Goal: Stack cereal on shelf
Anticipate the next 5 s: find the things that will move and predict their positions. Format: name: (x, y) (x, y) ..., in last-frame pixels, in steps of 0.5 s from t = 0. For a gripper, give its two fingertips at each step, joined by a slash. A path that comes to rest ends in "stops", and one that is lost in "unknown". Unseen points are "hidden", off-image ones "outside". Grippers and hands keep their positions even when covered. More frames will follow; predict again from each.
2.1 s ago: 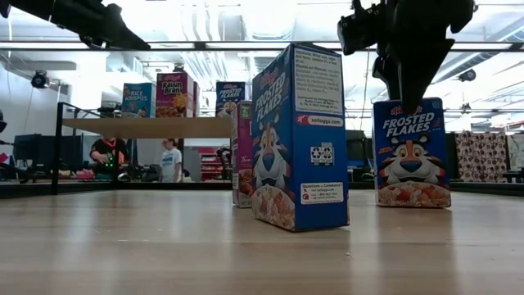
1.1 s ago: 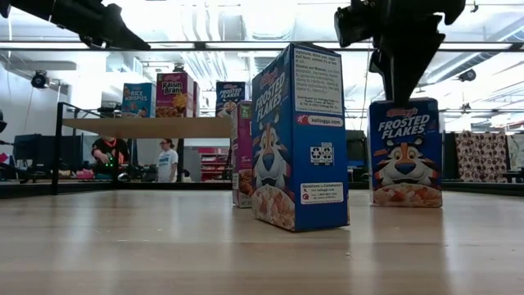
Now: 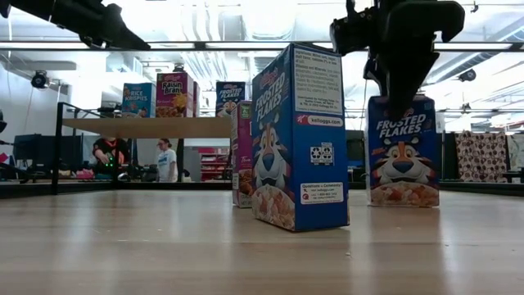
blue Frosted Flakes cereal box: (402, 151) (335, 75) (273, 20) (241, 56) (237, 84) (235, 84) (231, 86) (223, 90) stops
robot's right gripper: (397, 120)/(392, 123) (336, 46)/(335, 54) (280, 0)/(281, 7) (247, 39)/(249, 41) (242, 69)/(244, 69) (240, 71)/(241, 70) (239, 70)/(242, 70) (233, 65)/(237, 65) (233, 65)/(237, 64) (228, 37)/(232, 38) (227, 58)/(227, 58)

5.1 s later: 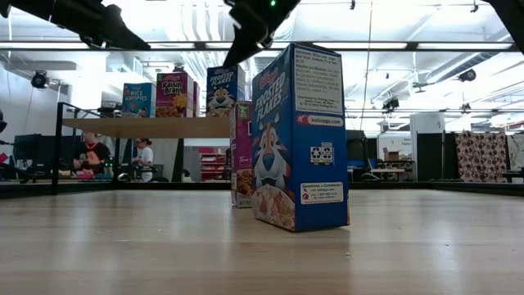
robot's right gripper: (226, 66)/(226, 66) (230, 89)/(230, 89) (232, 93)/(232, 93) (223, 96)/(223, 96) (219, 88)/(219, 88) (221, 88)/(221, 88) (220, 87)/(220, 86) (218, 83)/(218, 83) (239, 71)/(239, 71) (256, 71)/(256, 71) (284, 40)/(284, 40)

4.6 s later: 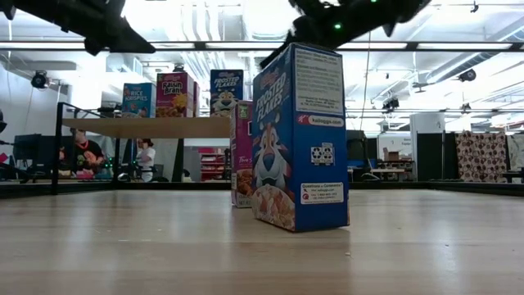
robot's left gripper: (154, 51)/(154, 51) (161, 49)/(161, 49) (161, 48)/(161, 48) (129, 59)/(129, 59) (74, 36)/(74, 36) outside outside outside outside outside outside
robot's right gripper: (260, 66)/(260, 66) (287, 37)/(287, 37) (287, 25)/(287, 26) (294, 23)/(294, 24) (308, 16)/(308, 17) stops

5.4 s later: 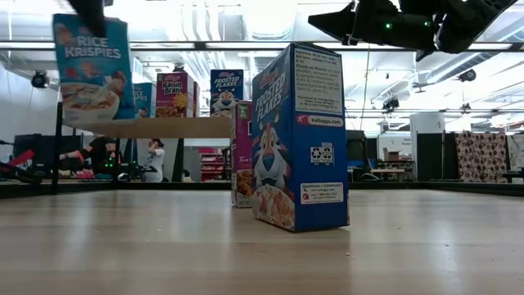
teal Rice Krispies cereal box: (94, 70) (104, 66) (114, 62) (120, 66) (116, 85) (125, 90) (127, 91) (128, 93) stops
robot's left gripper: (103, 44)/(100, 37) (138, 33)/(132, 31) (129, 35)/(123, 36) (123, 47)/(118, 48) (122, 69)/(116, 69) (131, 74)/(126, 74) (133, 74)/(127, 74) (132, 74)/(124, 75) (137, 55)/(132, 55) (134, 53)/(134, 50) (112, 99)/(112, 99)

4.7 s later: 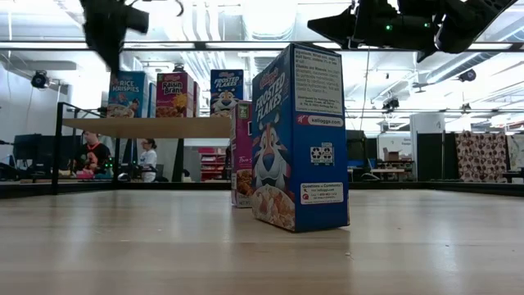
robot's left gripper: (116, 78)/(116, 77) (118, 98)/(118, 98) (116, 98)/(116, 98) (112, 100)/(112, 100) (122, 98)/(122, 98) (143, 87)/(143, 87) (143, 87)/(143, 87) (141, 87)/(141, 87) (155, 56)/(155, 56) (139, 69)/(139, 69) (137, 71)/(137, 71)

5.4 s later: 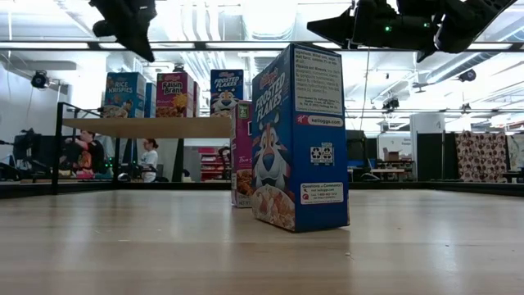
robot's left gripper: (152, 61)/(152, 61) (175, 35)/(175, 35) (176, 16)/(176, 16) (165, 18)/(165, 18) (153, 6)/(153, 6) (152, 7)/(152, 7) (152, 7)/(152, 7) (150, 4)/(150, 4) outside outside outside
robot's right gripper: (306, 26)/(306, 26) (305, 25)/(305, 25) (303, 25)/(303, 25) (294, 22)/(294, 22) (293, 30)/(293, 31) (314, 23)/(314, 23) (315, 37)/(316, 37) (304, 40)/(304, 41) (302, 22)/(303, 23) (294, 22)/(302, 31) (275, 24)/(315, 60)

